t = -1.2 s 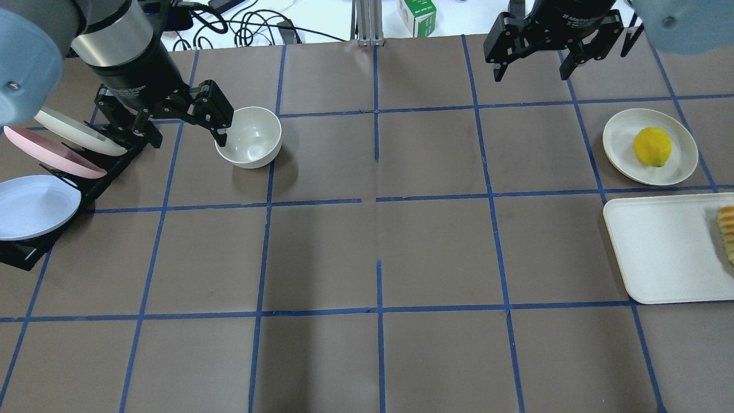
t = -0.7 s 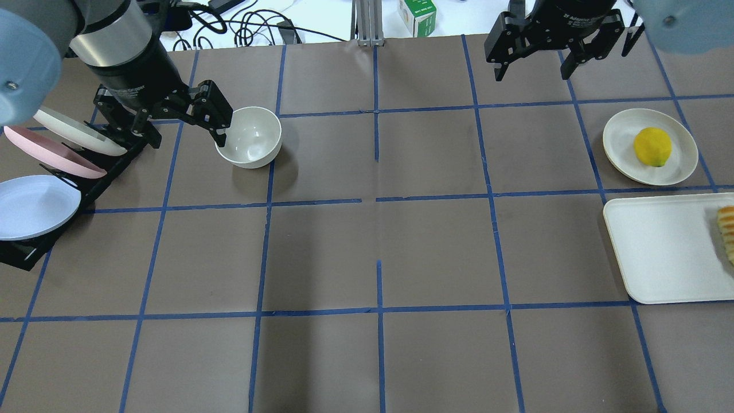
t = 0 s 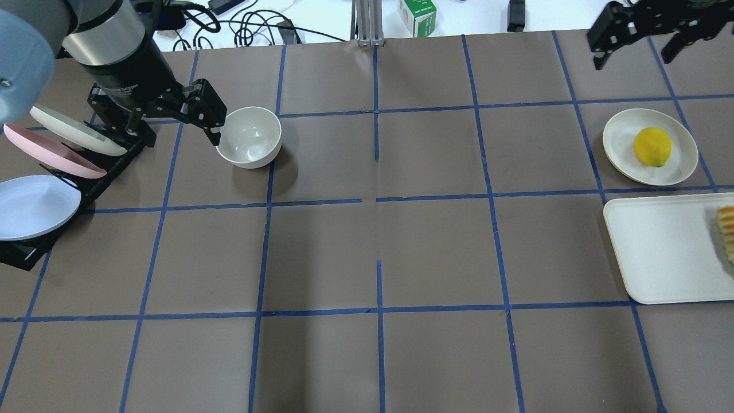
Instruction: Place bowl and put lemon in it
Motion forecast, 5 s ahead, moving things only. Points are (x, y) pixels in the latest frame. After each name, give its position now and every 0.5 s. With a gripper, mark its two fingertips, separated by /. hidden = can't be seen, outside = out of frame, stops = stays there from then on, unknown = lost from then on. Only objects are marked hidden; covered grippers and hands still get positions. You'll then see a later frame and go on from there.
white bowl: (249, 138) (249, 138) (249, 138) (249, 138) (249, 138) (250, 133) (265, 122) (322, 130) (356, 147) (366, 164) (375, 178)
yellow lemon: (653, 147) (653, 147) (653, 147) (653, 147) (653, 147) (662, 142) (685, 125) (656, 106) (589, 108) (516, 121) (451, 134)
robot's left gripper: (157, 143)/(216, 141) (121, 129)/(176, 126) (137, 119)/(183, 114) (186, 132)/(223, 126) (204, 141)/(237, 135) (225, 139)/(227, 139) (234, 128)/(234, 128) (289, 130)/(289, 130) (335, 167)/(335, 167) (341, 180)/(341, 180) (344, 184)/(345, 184)
robot's right gripper: (598, 65)/(662, 60) (714, 81)/outside (690, 109)/outside (652, 136)/(688, 133) (635, 144)/(669, 142) (641, 143)/(663, 141) (666, 124)/(691, 121) (650, 102)/(680, 100) (547, 100)/(578, 101) (472, 113)/(501, 114) (434, 132)/(462, 134)

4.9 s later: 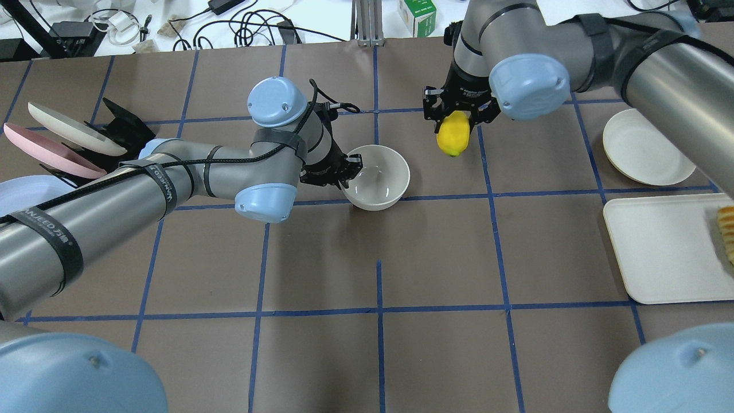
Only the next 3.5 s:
yellow lemon: (453, 133) (436, 142) (420, 151) (403, 161) (386, 176) (375, 186) stops
robot's left gripper: (344, 184)/(344, 184) (337, 185)/(353, 181) (300, 163)/(342, 156) (233, 128)/(283, 126) (196, 121)/(253, 118) (196, 128)/(256, 122) (178, 137)/(236, 134) (163, 140)/(221, 136)
robot's right gripper: (439, 129)/(467, 131) (410, 146)/(437, 148) (398, 149)/(425, 152) (371, 166)/(398, 168) (363, 181)/(388, 181) (360, 172)/(401, 171) (405, 125)/(455, 126) (468, 118)/(528, 118)

